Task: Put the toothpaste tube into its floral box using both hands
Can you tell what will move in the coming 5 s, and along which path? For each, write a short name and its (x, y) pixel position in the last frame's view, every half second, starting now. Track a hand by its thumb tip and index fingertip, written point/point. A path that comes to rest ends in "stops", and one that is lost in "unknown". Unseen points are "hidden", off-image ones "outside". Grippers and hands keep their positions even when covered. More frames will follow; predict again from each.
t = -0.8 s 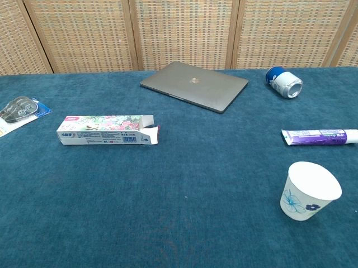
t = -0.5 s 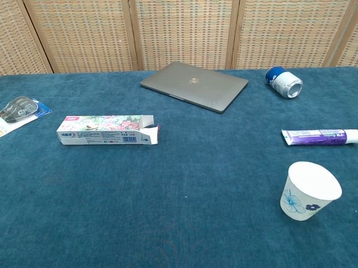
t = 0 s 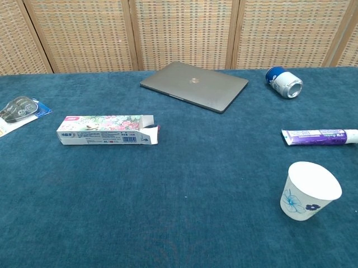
floral toothpaste box: (107, 130) (107, 130) (107, 130) (107, 130) (107, 130) (107, 130) (107, 130) (111, 123) (154, 86) (198, 60) (219, 66)
purple toothpaste tube: (321, 137) (321, 137) (321, 137) (321, 135) (326, 124) (338, 105) (343, 99) (344, 88) (340, 43) (338, 17) (334, 8)
left robot hand: outside outside outside outside outside (35, 105)/(62, 62) (88, 136)/(116, 96) (111, 136)/(129, 104) (151, 103)/(165, 67) (191, 80)/(207, 39) (215, 84)/(223, 43)
right robot hand: outside (336, 137)/(319, 107) (330, 140)/(318, 121) (326, 137)/(320, 124) (332, 126)/(329, 115) (351, 107)/(347, 95) (357, 101)/(356, 88) (357, 89)/(357, 75) outside outside outside

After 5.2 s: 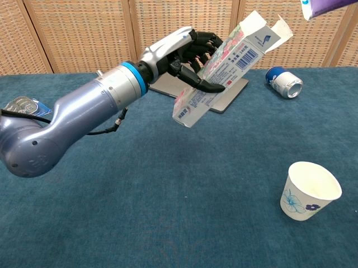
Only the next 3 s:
floral toothpaste box: (226, 71) (248, 71) (257, 68) (261, 65) (232, 67) (155, 103) (143, 135)
purple toothpaste tube: (332, 2) (315, 5) (321, 9) hidden hidden hidden hidden
left robot hand: (225, 88)/(225, 47) (245, 89)/(244, 46) (253, 86)/(252, 43) (255, 84)/(254, 42) (227, 86)/(230, 45) (149, 117)/(166, 82) (135, 138)/(160, 101)

